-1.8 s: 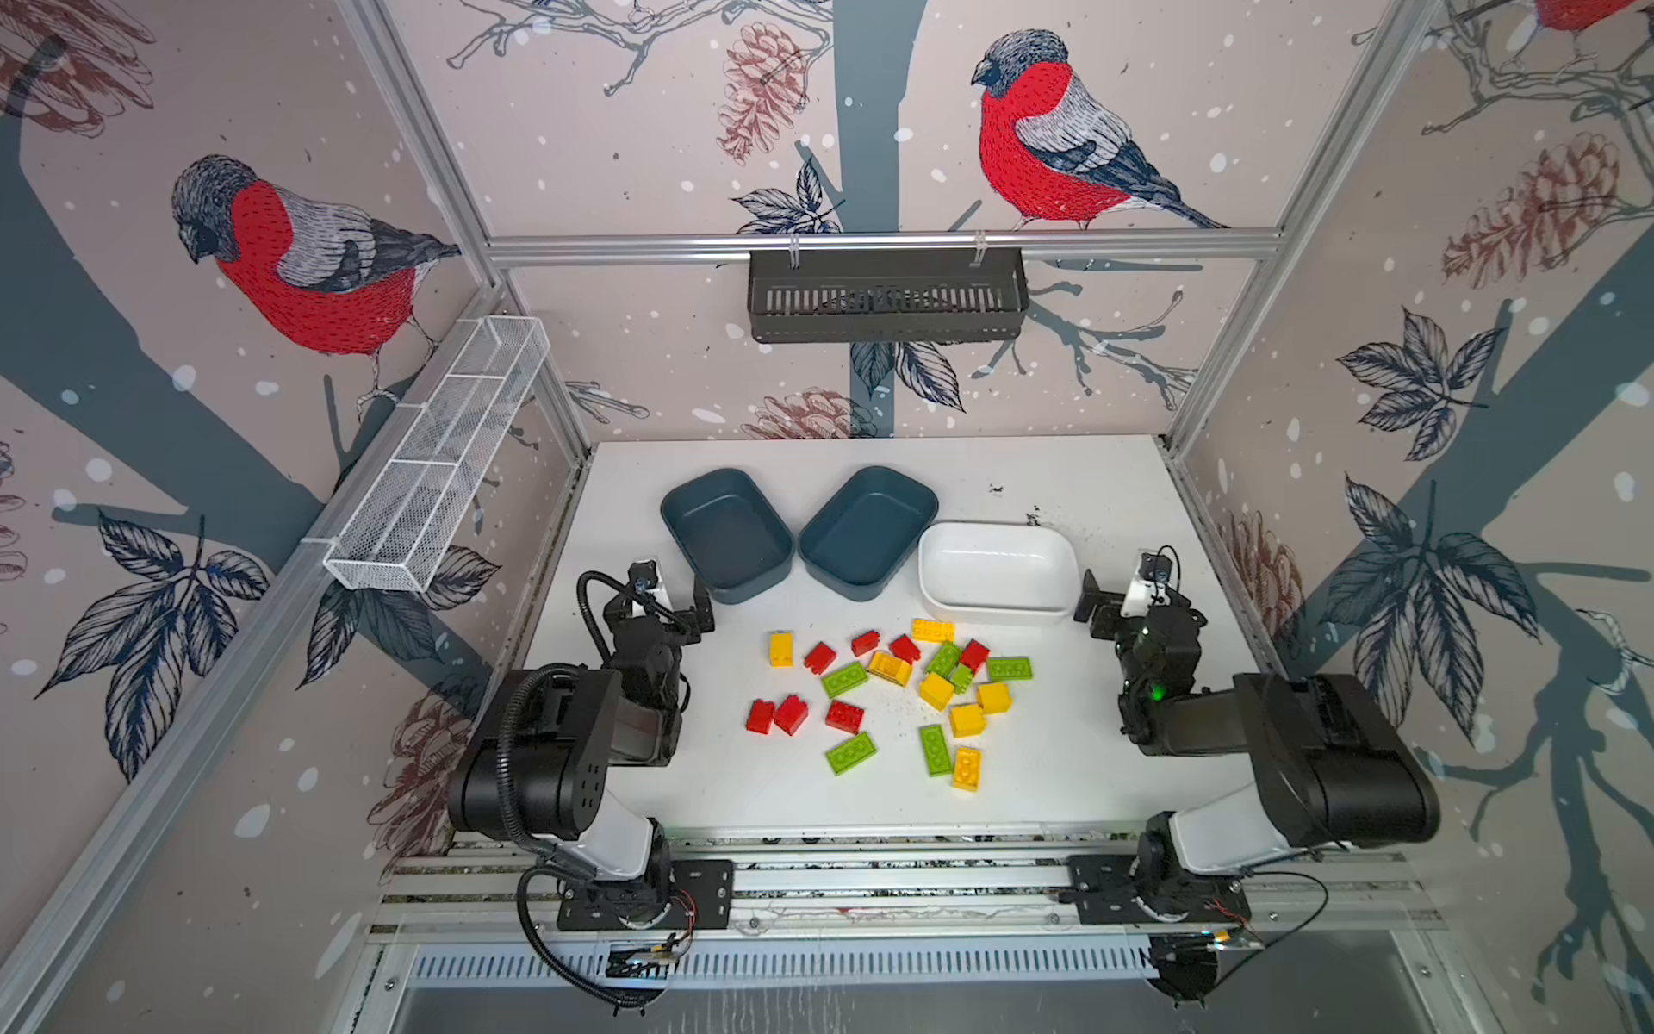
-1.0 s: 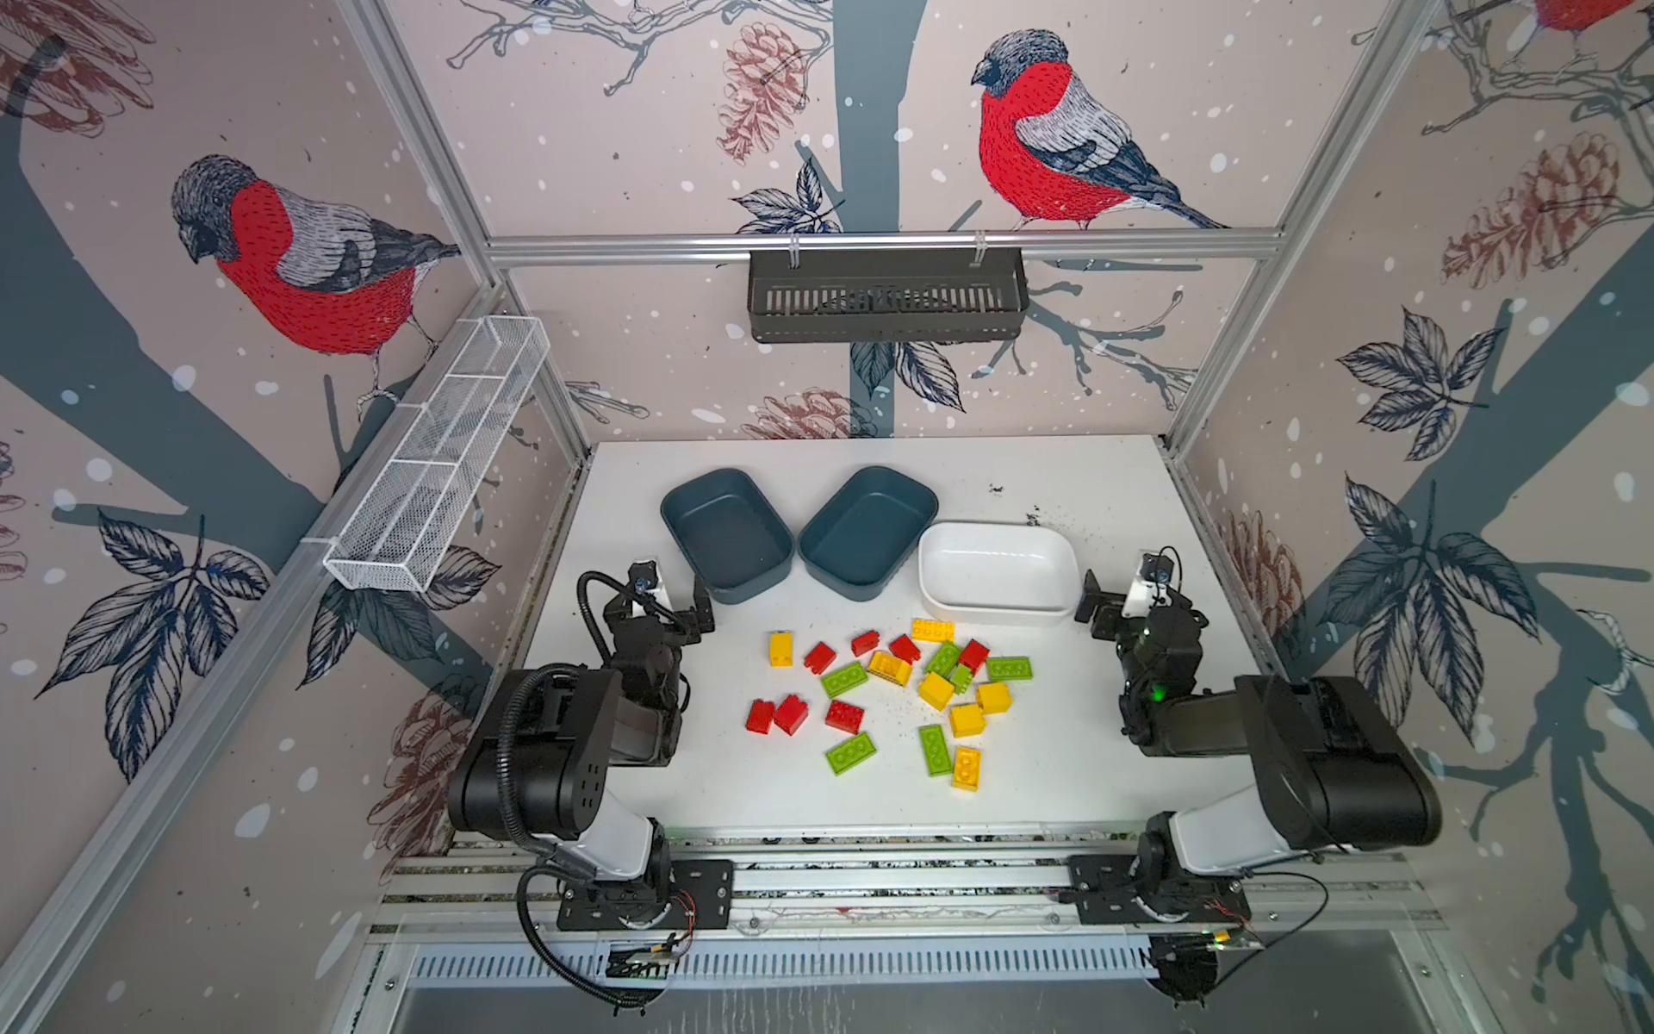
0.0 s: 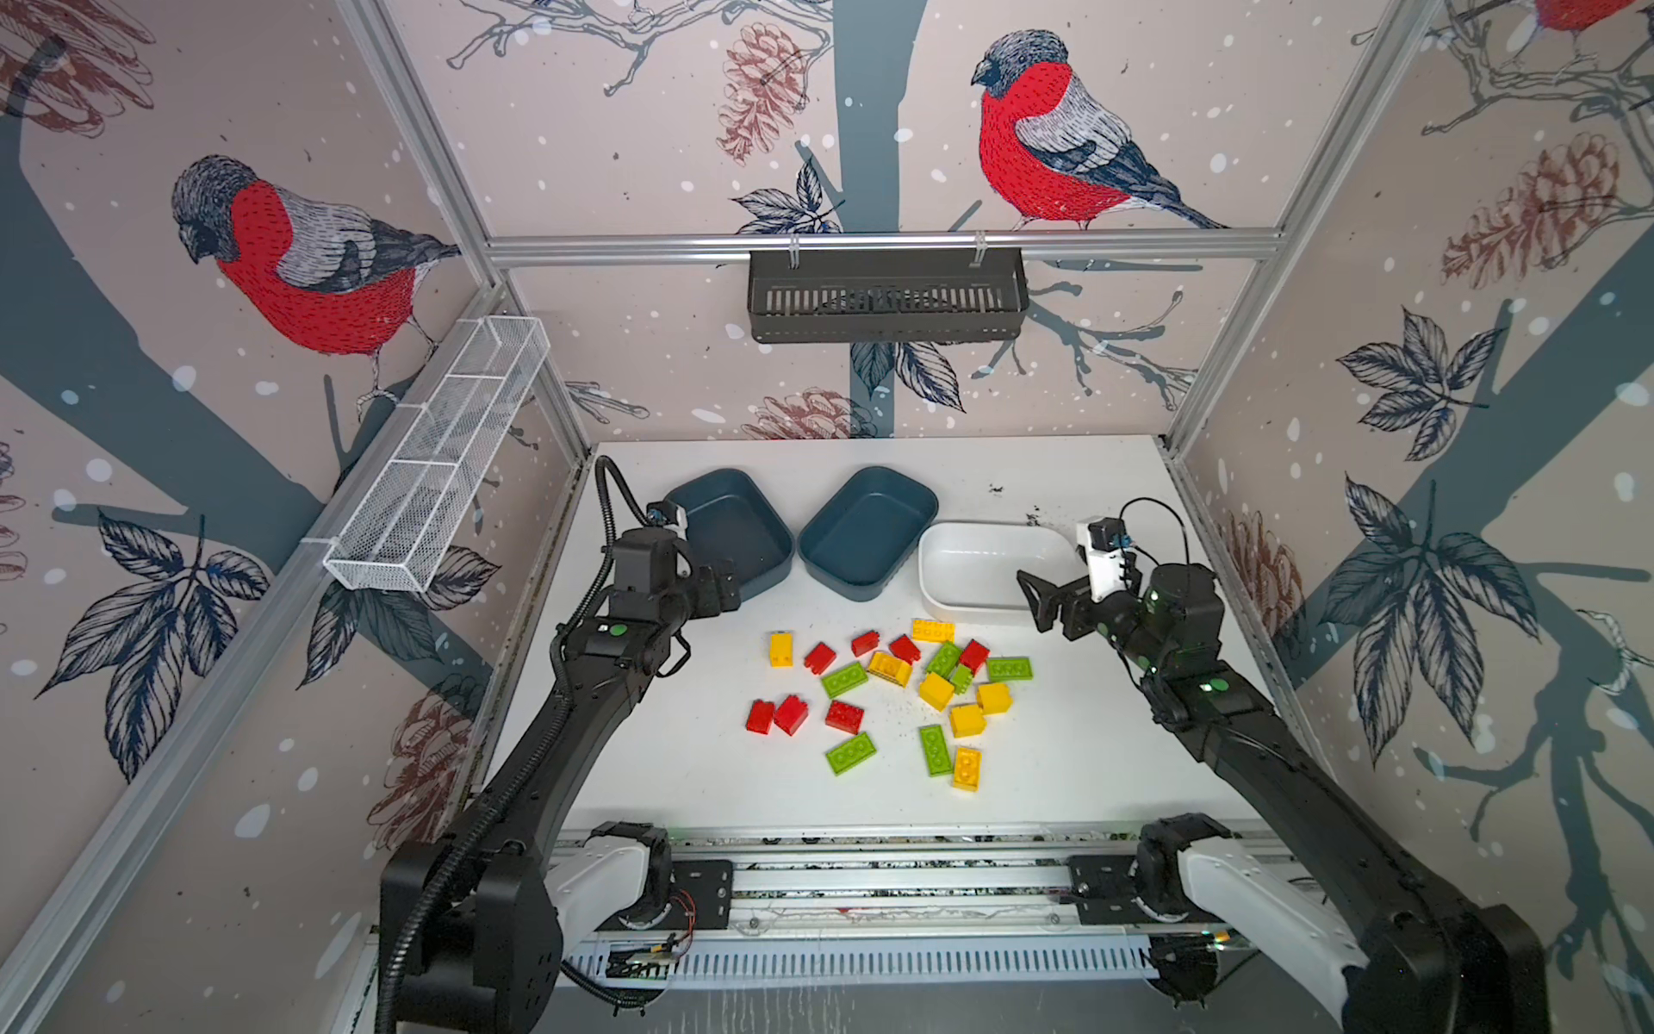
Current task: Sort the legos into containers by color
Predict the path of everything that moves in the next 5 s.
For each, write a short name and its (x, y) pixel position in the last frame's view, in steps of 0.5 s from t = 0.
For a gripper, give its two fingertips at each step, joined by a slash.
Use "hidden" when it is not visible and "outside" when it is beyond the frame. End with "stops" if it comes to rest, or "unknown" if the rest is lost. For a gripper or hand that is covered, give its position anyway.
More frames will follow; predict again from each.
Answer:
small yellow brick: (781, 649) hidden hidden hidden hidden hidden hidden (718, 543) stops
robot's left gripper: (670, 575)/(732, 567) (744, 634)/(794, 631) (763, 648)/(801, 649) (772, 636)/(791, 636) (721, 537)/(741, 535) (696, 529)/(727, 525) (707, 587)/(756, 579) (722, 708)/(770, 694) (735, 728)/(776, 721) (746, 708)/(782, 704) (728, 721)/(765, 719)
robot's right gripper: (1020, 576)/(1075, 552) (972, 619)/(1014, 587) (957, 628)/(997, 594) (959, 631)/(999, 597) (950, 604)/(990, 570) (945, 594)/(985, 560) (945, 597)/(985, 563) (943, 606)/(980, 572) (945, 619)/(982, 585) stops

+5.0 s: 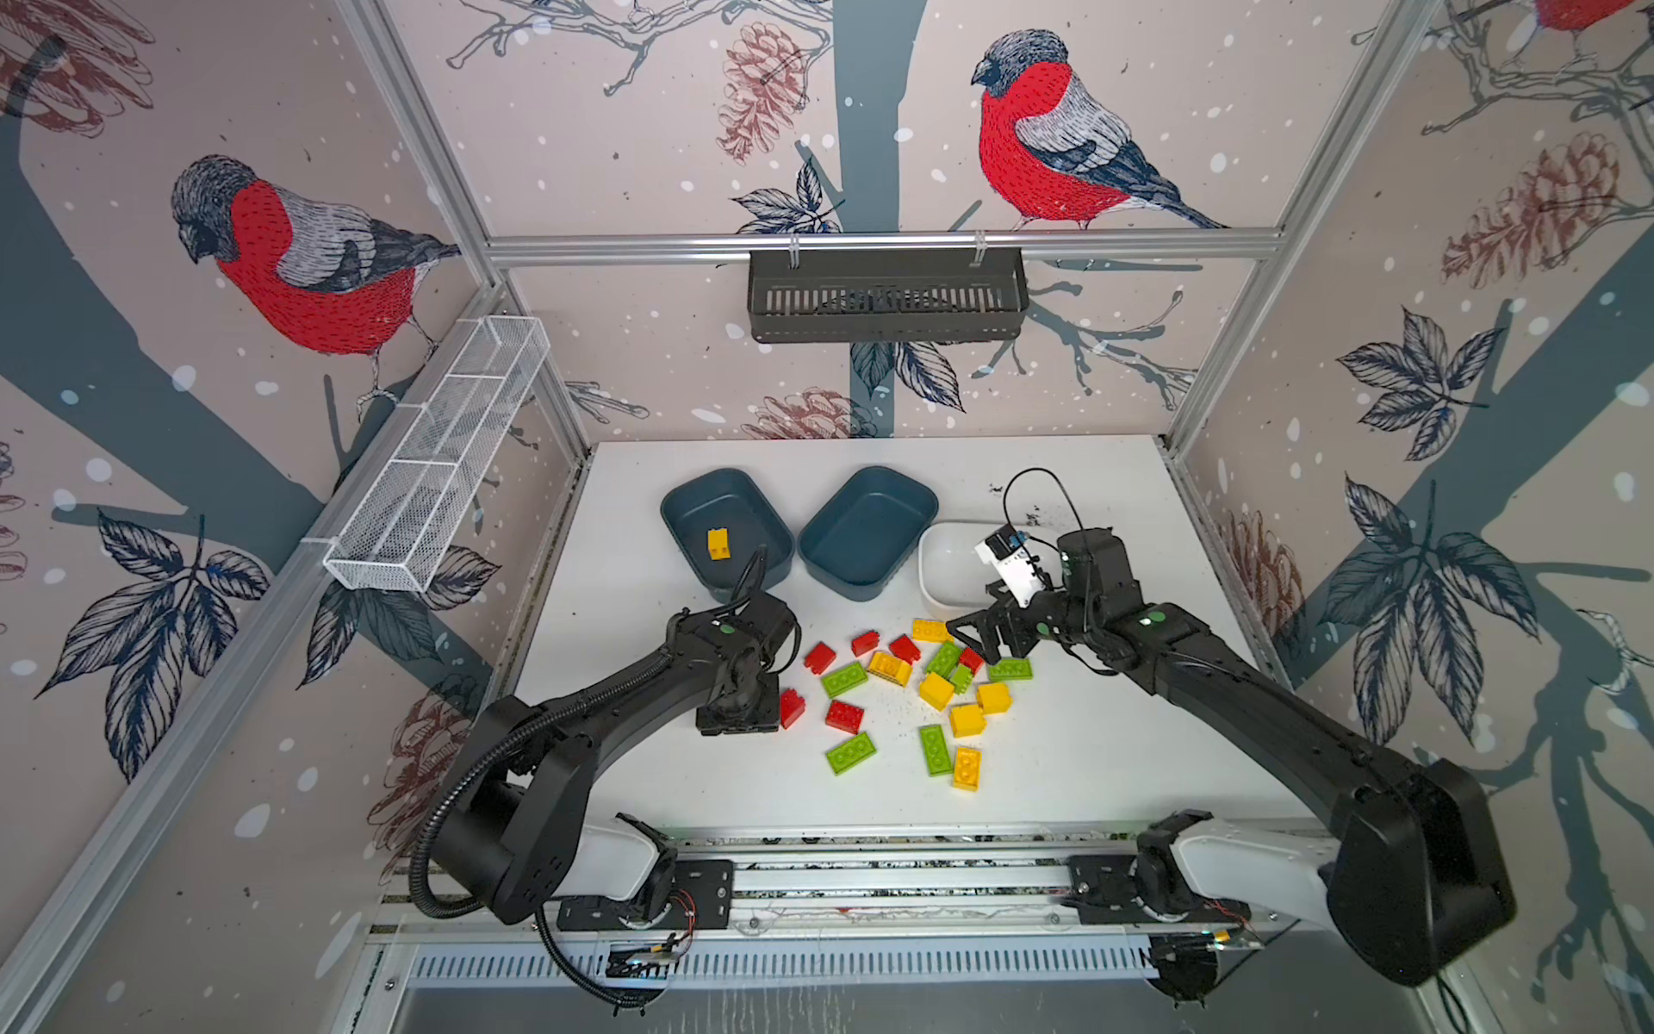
robot's left gripper: (727, 724)/(765, 722) (744, 713)/(780, 710) (751, 709)/(772, 708) (785, 585)/(806, 583) (842, 520)/(873, 520) (805, 566)/(854, 567) (806, 639)/(842, 670) (799, 663)/(815, 704) (800, 683)/(808, 708) (816, 650)/(825, 669) (843, 525)/(860, 535)
robot's right gripper: (950, 626)/(987, 592) (951, 629)/(987, 595) (950, 627)/(986, 594) (956, 594)/(993, 564) (966, 575)/(1001, 549) (967, 576)/(1002, 550) (960, 588)/(993, 565) (966, 591)/(1000, 565) (976, 599)/(1011, 574) (980, 599)/(1016, 575) (983, 584)/(1019, 561)

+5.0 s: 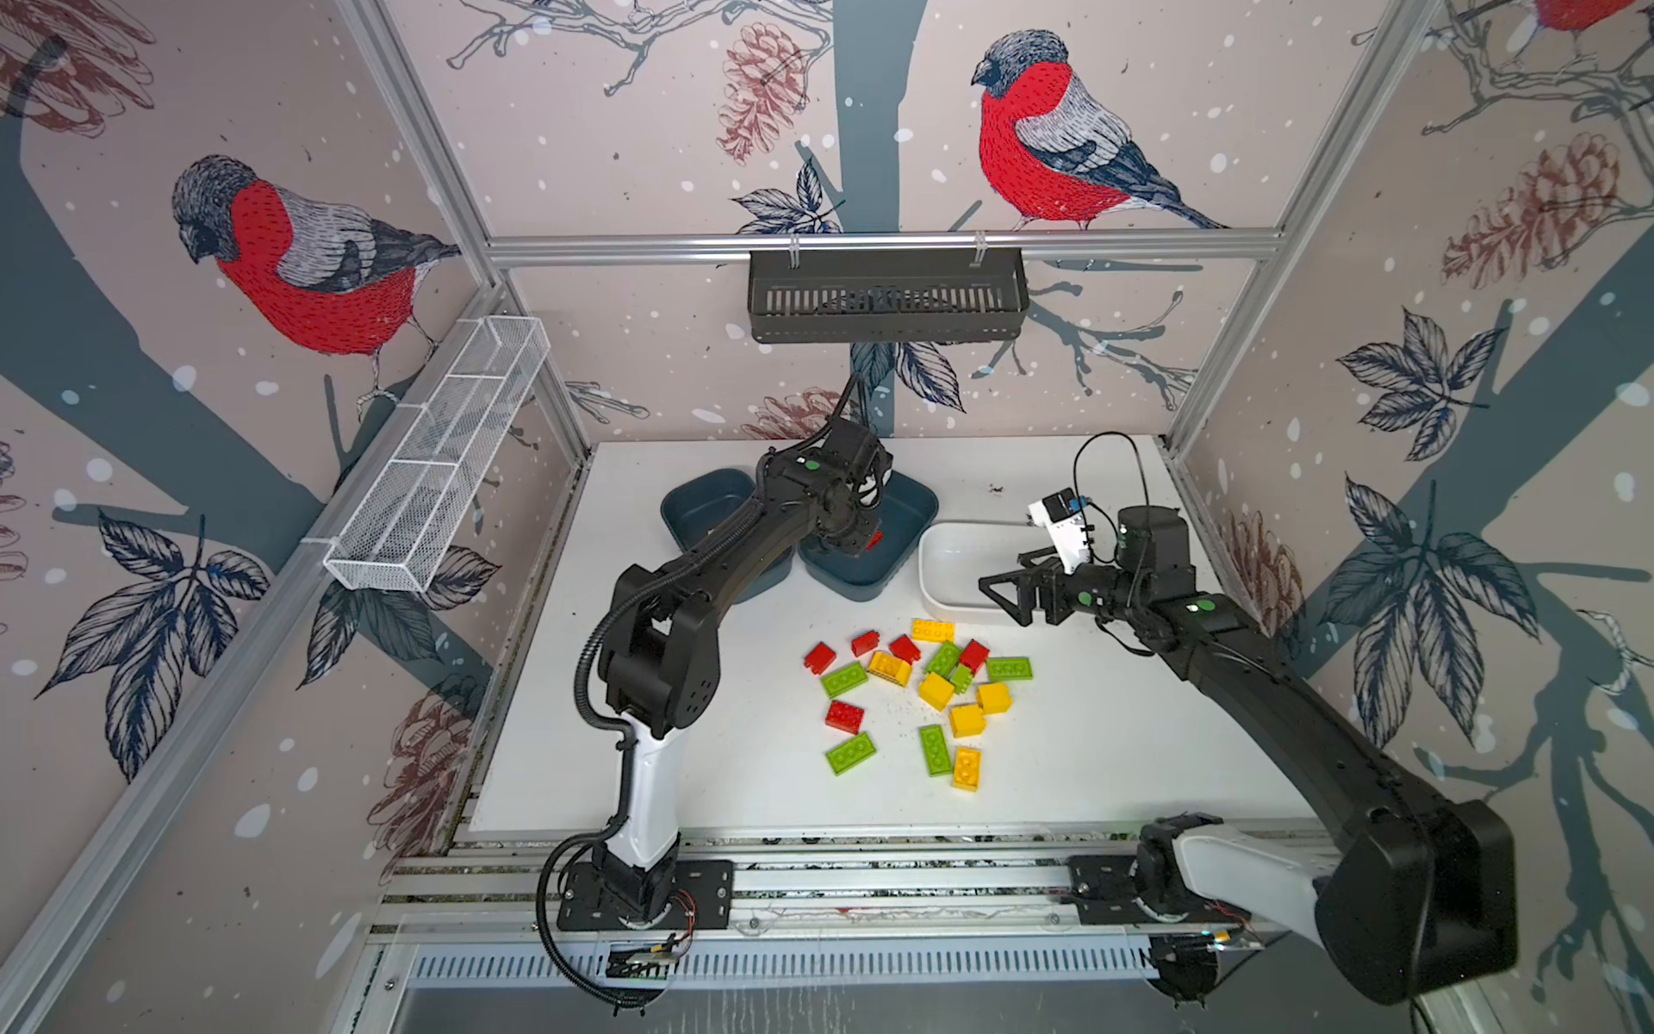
red brick: (819, 657) (819, 657) (819, 657) (819, 657) hidden hidden hidden (861, 558) hidden (861, 558) hidden
robot's left gripper: (843, 528)/(859, 539) (828, 515)/(860, 530) (816, 577)/(856, 593) (807, 647)/(839, 661) (808, 652)/(832, 663) (815, 623)/(833, 629) (858, 535)/(875, 539) (837, 545)/(876, 557) (834, 645)/(868, 667) (832, 670)/(859, 696) (838, 657)/(852, 670)

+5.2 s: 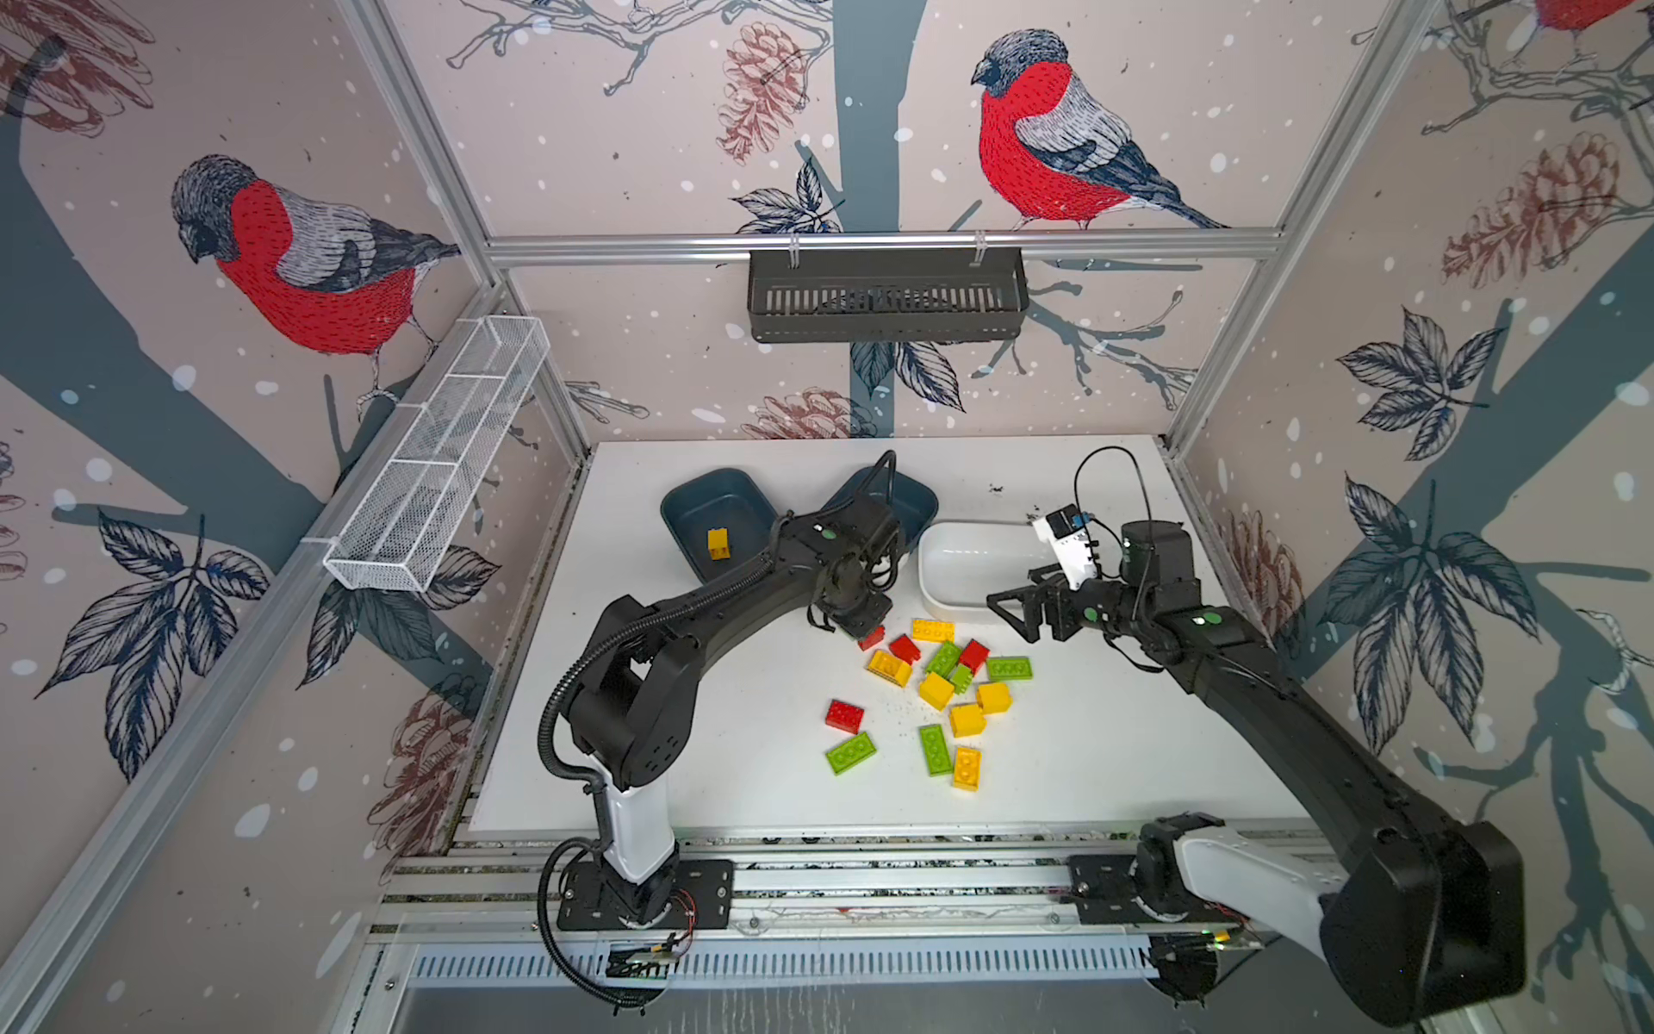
red brick: (871, 636) (871, 636) (871, 636) (871, 636) (871, 636) hidden hidden hidden hidden hidden (858, 509)
robot's left gripper: (855, 613)/(870, 625) (945, 539)/(961, 547) (938, 544)/(974, 557) (872, 597)/(903, 617) (861, 622)/(883, 639) (868, 633)/(875, 639) (883, 532)/(892, 537) (859, 504)/(868, 507) (846, 495)/(879, 507) (843, 600)/(883, 612) (825, 664)/(867, 652)

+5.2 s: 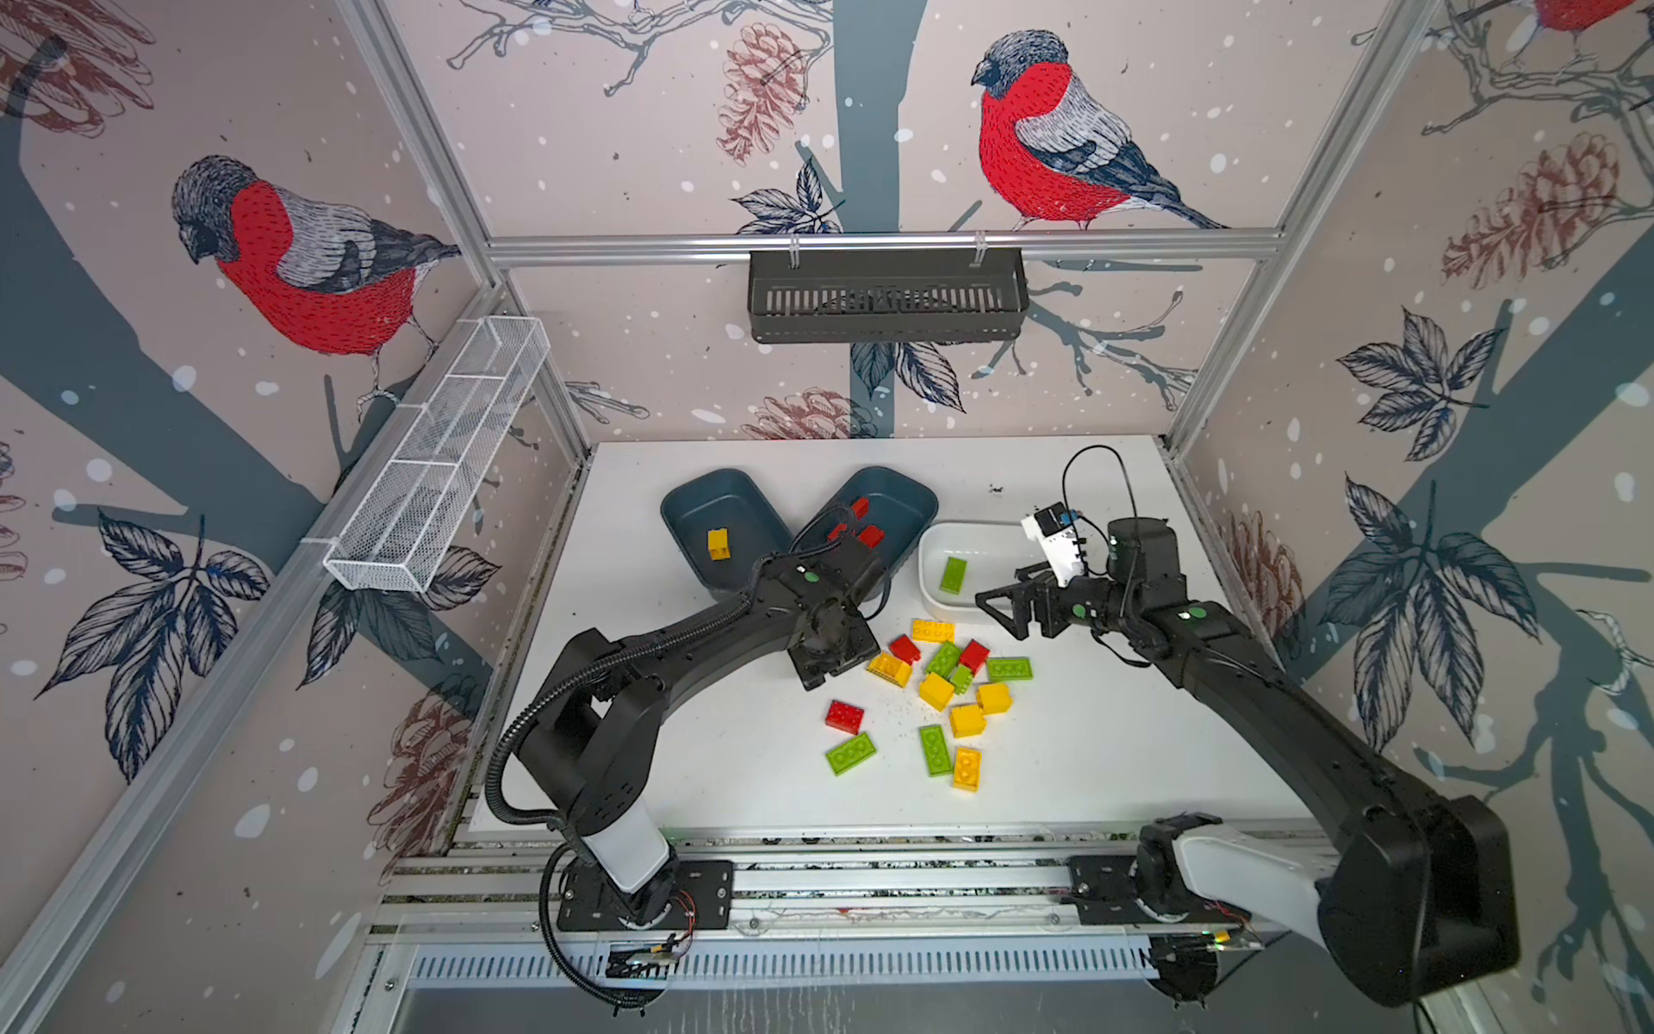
red brick: (845, 716) (847, 716) (850, 712) (853, 706) hidden hidden (889, 517) stops
robot's left gripper: (825, 676)/(864, 655) (825, 725)/(853, 694) (836, 729)/(851, 710) (842, 655)/(857, 641) (847, 524)/(865, 518) (875, 502)/(893, 502) (863, 519)/(911, 526) (848, 653)/(894, 675) (843, 725)/(883, 757) (850, 749)/(866, 764) (875, 663)/(893, 674)

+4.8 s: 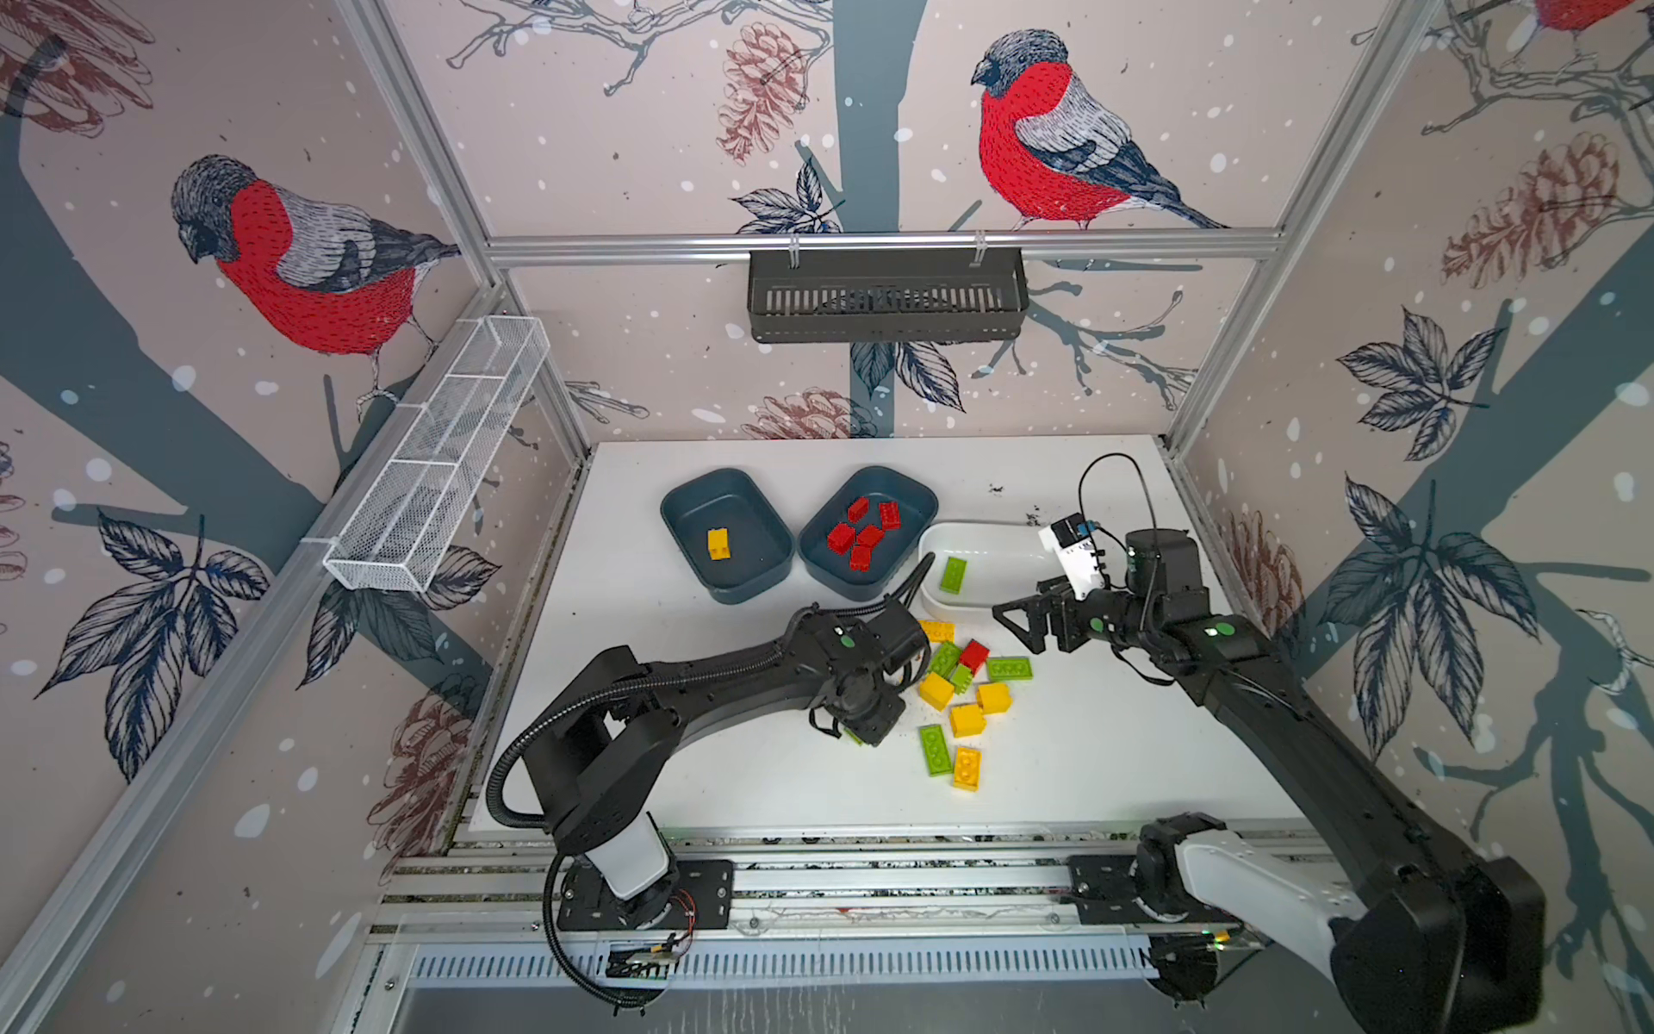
long green brick: (866, 724) hidden hidden (987, 571) stops
robot's left gripper: (862, 713)/(879, 726) (925, 570)/(944, 577) (973, 542)/(990, 546) (952, 536)/(994, 546) (880, 629)/(923, 624) (858, 662)/(888, 642) (862, 667)/(888, 645) (872, 674)/(896, 656) (874, 685)/(889, 675) (852, 637)/(871, 629) (750, 547)/(769, 543)
robot's right gripper: (996, 612)/(1037, 590) (1013, 598)/(1059, 578) (1021, 595)/(1070, 579) (1021, 591)/(1069, 576) (1013, 593)/(1058, 577) (997, 606)/(1039, 588) (998, 612)/(1040, 593) (999, 614)/(1041, 595) (1000, 619)/(1042, 600) (998, 617)/(1040, 598) (962, 614)/(999, 591)

